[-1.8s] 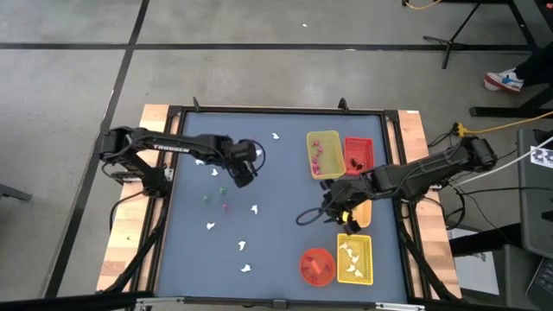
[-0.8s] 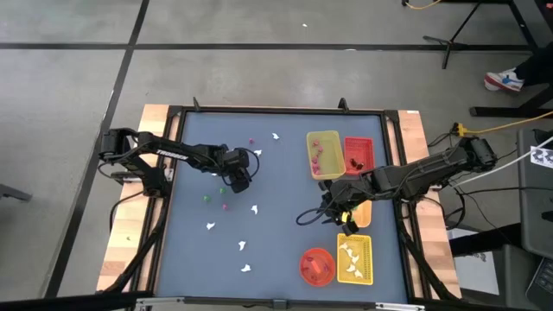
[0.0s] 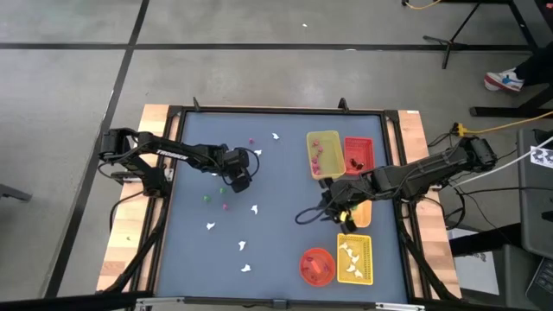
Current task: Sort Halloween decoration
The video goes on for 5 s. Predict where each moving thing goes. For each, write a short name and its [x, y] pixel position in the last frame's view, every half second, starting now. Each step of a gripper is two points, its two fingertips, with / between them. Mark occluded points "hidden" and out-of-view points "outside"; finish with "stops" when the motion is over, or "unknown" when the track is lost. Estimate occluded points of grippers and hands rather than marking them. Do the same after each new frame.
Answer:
robot's left gripper: [241, 169]/[241, 170] [259, 173]/[259, 174] [286, 173]/[287, 174] [291, 170]/[291, 171] stops
robot's right gripper: [320, 220]/[316, 211] [318, 216]/[315, 207] [301, 189]/[302, 179] [295, 181]/[297, 170] [294, 178]/[296, 168] [293, 177]/[295, 167] [294, 172]/[297, 161] [291, 173]/[294, 163] [291, 171]/[292, 165] [292, 169]/[292, 167] [293, 172]/[293, 171]

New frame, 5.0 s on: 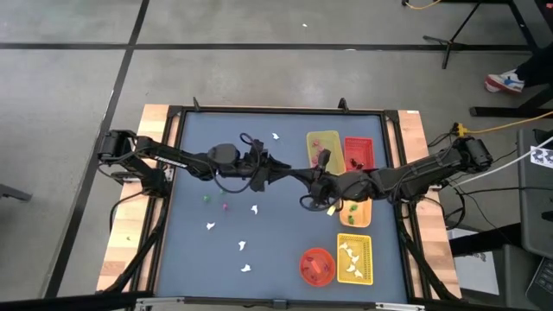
black toy spider: [290, 171] [308, 169] hidden hidden hidden hidden hidden hidden hidden hidden hidden
robot's left gripper: [292, 168]/[292, 172] [290, 173]/[291, 177] [288, 174]/[290, 179] [288, 174]/[290, 179] [288, 174]/[290, 179] [288, 174]/[290, 179] [289, 174]/[290, 180] [281, 191]/[280, 198] [270, 202]/[268, 211] [260, 203]/[259, 211] [259, 204]/[258, 212]
robot's right gripper: [293, 172]/[293, 171] [312, 170]/[312, 169] [338, 154]/[338, 153] [356, 152]/[357, 151] [356, 156]/[356, 155] [355, 159]/[357, 153] [355, 160]/[357, 153] [353, 159]/[355, 153] [351, 164]/[352, 157] stops

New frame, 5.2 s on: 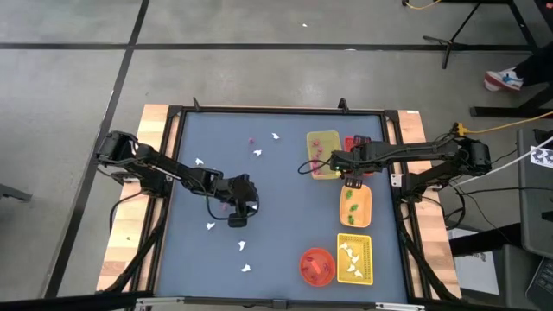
pink toy spider: [225, 206] [225, 206] [225, 206] hidden hidden hidden hidden hidden hidden hidden [285, 169]
robot's left gripper: [258, 204]/[258, 212] [253, 205]/[253, 213] [244, 206]/[246, 213] [230, 203]/[232, 211] [227, 201]/[229, 209] [227, 202]/[230, 210] [226, 202]/[229, 210] [227, 205]/[227, 208] [227, 207]/[227, 208] [244, 202]/[244, 203] [282, 176]/[282, 177]

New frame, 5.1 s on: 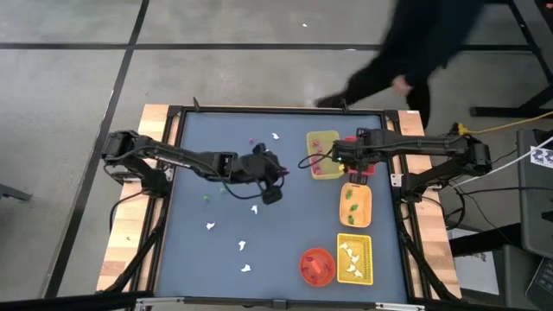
pink toy spider: [285, 169] [312, 158] [321, 155] [323, 155] [321, 157] [320, 160] [320, 160] [320, 160] [320, 160] [320, 160] hidden
robot's left gripper: [288, 171]/[288, 172] [312, 156]/[312, 157] [322, 156]/[322, 157] [324, 150]/[326, 156] [323, 150]/[326, 158] [322, 151]/[325, 160] [305, 158]/[307, 167] [279, 170]/[281, 180] [250, 183]/[253, 194] [224, 201]/[227, 210] [214, 189]/[219, 197]
robot's right gripper: [355, 161]/[356, 155] [350, 152]/[352, 145] [341, 149]/[343, 142] [340, 149]/[342, 142] [340, 149]/[342, 142] [340, 149]/[342, 142] [339, 149]/[341, 142] [311, 143]/[312, 136] [283, 152]/[283, 145] [280, 161]/[280, 154] [277, 165]/[277, 158]

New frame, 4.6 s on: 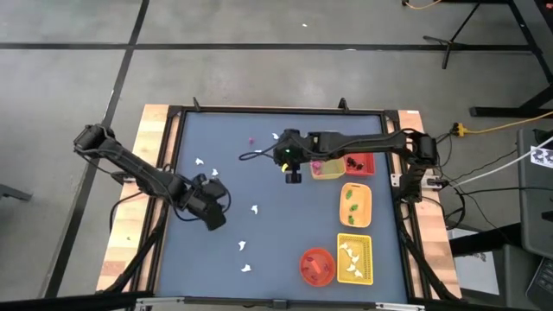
robot's left gripper: [221, 199]/[224, 207] [215, 190]/[220, 197] [219, 187]/[224, 194] [221, 184]/[227, 191] [223, 187]/[225, 190] [224, 188]/[224, 189] [241, 189]/[242, 190] [260, 182]/[260, 183] stops
robot's right gripper: [280, 162]/[280, 155] [276, 165]/[276, 158] [275, 164]/[275, 157] [275, 164]/[275, 157] [275, 164]/[275, 157] [277, 165]/[276, 158] [281, 166]/[281, 159] [266, 185]/[264, 178] [259, 187]/[259, 180] [259, 188]/[259, 181] [259, 185]/[259, 185]

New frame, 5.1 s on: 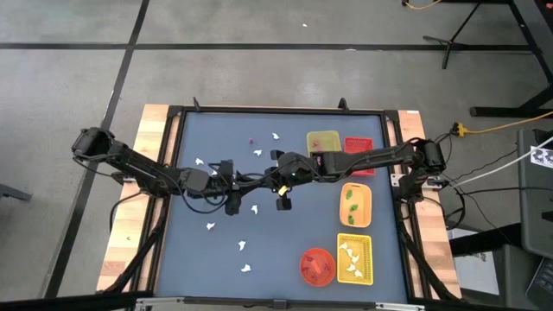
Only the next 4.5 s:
robot's left gripper: [261, 182]/[261, 184] [261, 184]/[262, 190] [261, 184]/[262, 190] [261, 184]/[262, 190] [261, 184]/[262, 191] [260, 185]/[261, 191] [260, 185]/[261, 191] [260, 185]/[261, 191] [260, 184]/[261, 191] [255, 191]/[256, 198]
robot's right gripper: [259, 185]/[259, 184] [274, 189]/[274, 189] [308, 196]/[308, 196] [335, 211]/[335, 211] [356, 210]/[356, 210] [355, 212]/[355, 210] [356, 217]/[354, 206] stops

